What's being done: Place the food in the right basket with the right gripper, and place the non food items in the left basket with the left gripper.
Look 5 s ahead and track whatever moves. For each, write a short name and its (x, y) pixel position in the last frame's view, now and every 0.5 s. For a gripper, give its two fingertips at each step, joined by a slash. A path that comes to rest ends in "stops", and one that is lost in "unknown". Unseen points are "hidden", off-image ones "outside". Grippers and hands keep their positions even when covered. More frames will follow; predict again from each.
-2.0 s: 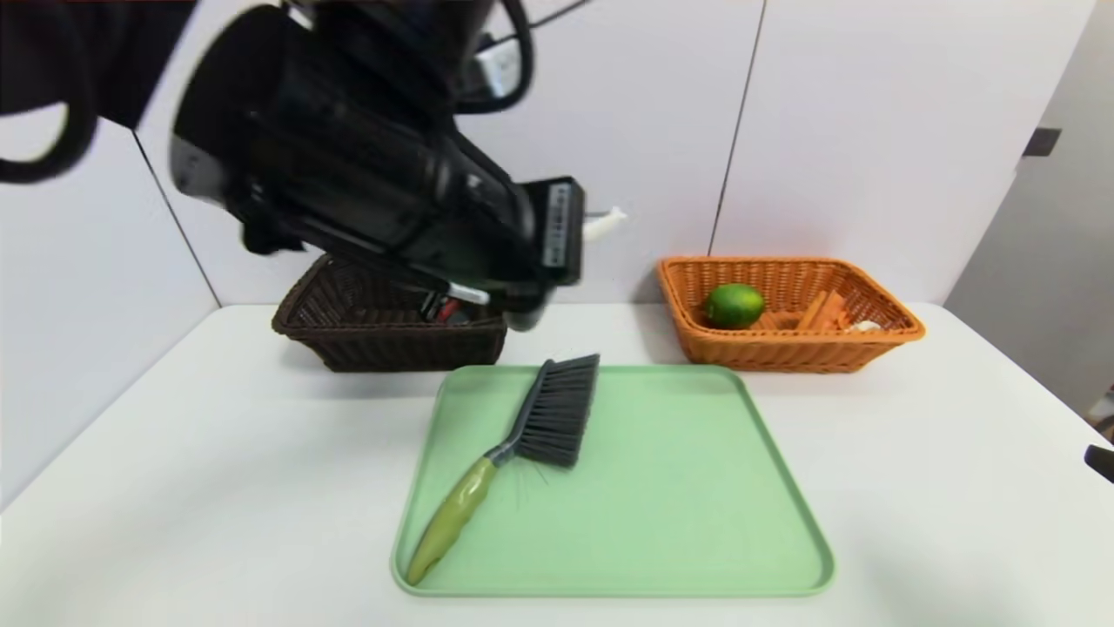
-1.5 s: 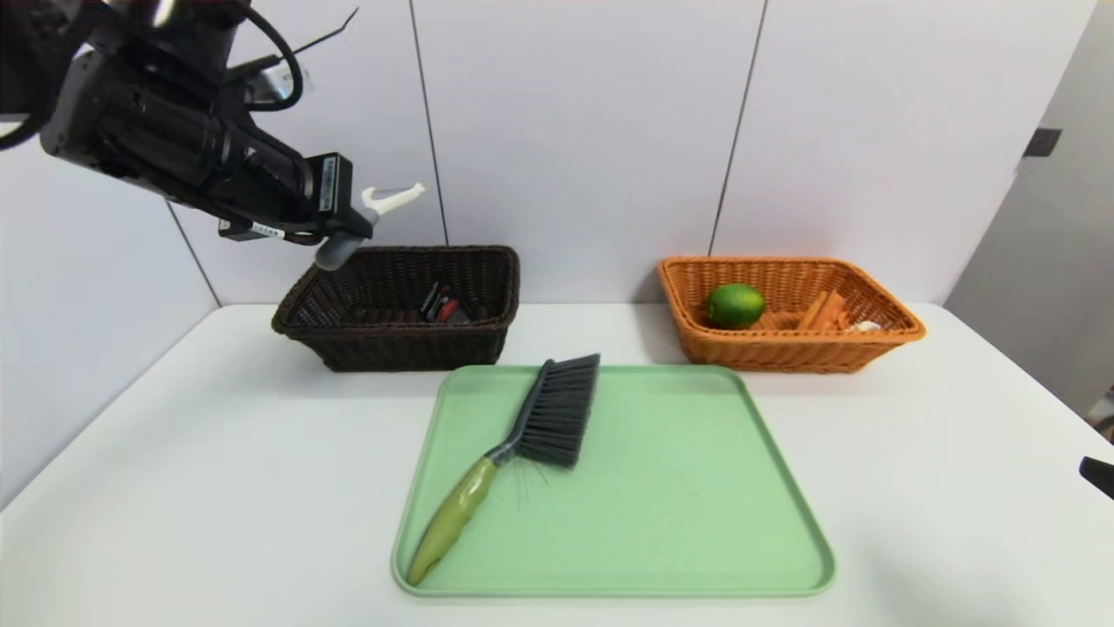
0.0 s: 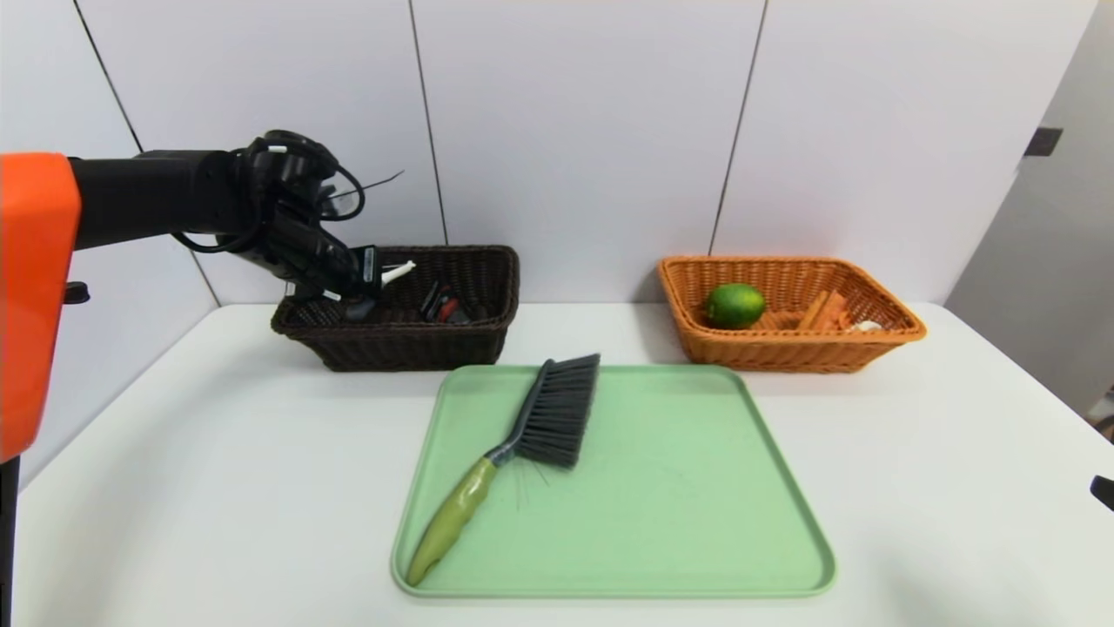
white and grey peeler: (374, 291) (378, 301) (385, 315) hidden hidden hidden hidden hidden hidden hidden hidden
robot's left gripper: (367, 297)/(377, 295) (369, 305)/(379, 304) (356, 303)/(393, 297) (320, 233)/(385, 222) (367, 343)/(449, 351) (386, 466)/(475, 516) (427, 475)/(513, 529) (476, 474)/(560, 522) (464, 470)/(547, 519) (433, 474)/(514, 520) (418, 494)/(497, 540)
robot's right gripper: (1107, 495)/outside (1103, 501)/outside (1105, 501)/outside (1107, 505)/outside (1104, 506)/outside outside outside outside (1110, 448)/outside stops

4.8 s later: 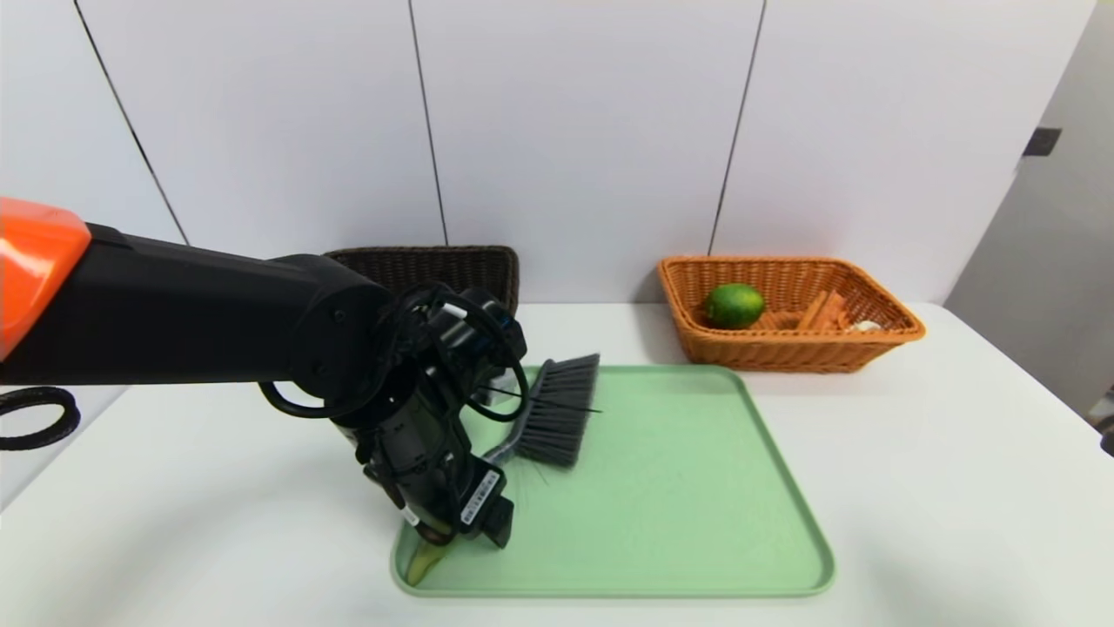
green-handled brush: (513, 453) (513, 453) (513, 442) (512, 429) (510, 404) (495, 350) (416, 292) (341, 251) (323, 216) (312, 197) (318, 207)
robot's left gripper: (420, 490)/(500, 536) (431, 501)/(482, 531) (447, 514)/(465, 524) (452, 487)/(471, 496) (443, 455)/(462, 465) (430, 401)/(451, 410) (315, 347)/(335, 357) (216, 291)/(230, 305) (201, 226)/(214, 242) (200, 222)/(212, 238) (208, 228)/(219, 244)
robot's right gripper: outside outside outside outside outside (1112, 471)/outside (1108, 480)/outside (1107, 483)/outside (1110, 485)/outside (1100, 505)/outside (1090, 512)/outside

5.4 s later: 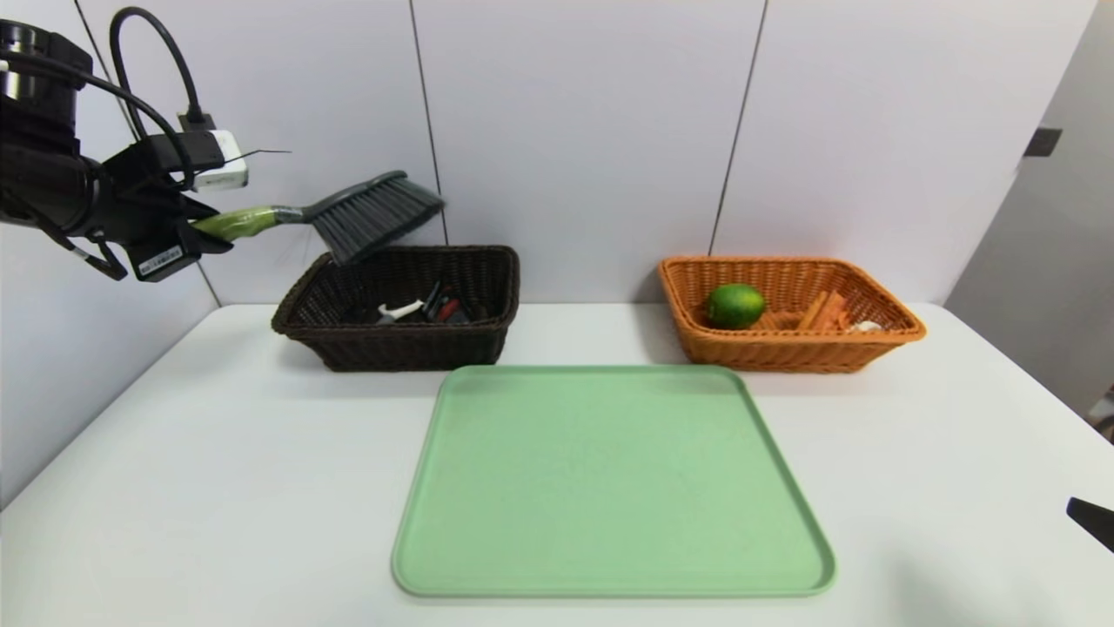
green-handled brush: (329, 219) (344, 252) (367, 266) (376, 278) (383, 288) stops
robot's left gripper: (216, 228)/(224, 245) (239, 240)/(242, 258) (271, 250)/(272, 267) (282, 249)/(283, 266) (299, 238)/(299, 287) (285, 185)/(302, 252) (197, 154)/(279, 157) outside/(49, 407) outside stops
robot's right gripper: (1085, 518)/outside (1083, 524)/outside (1081, 533)/outside (1081, 537)/outside (1080, 537)/outside (1083, 534)/outside (1085, 478)/outside (1045, 437)/outside outside outside outside

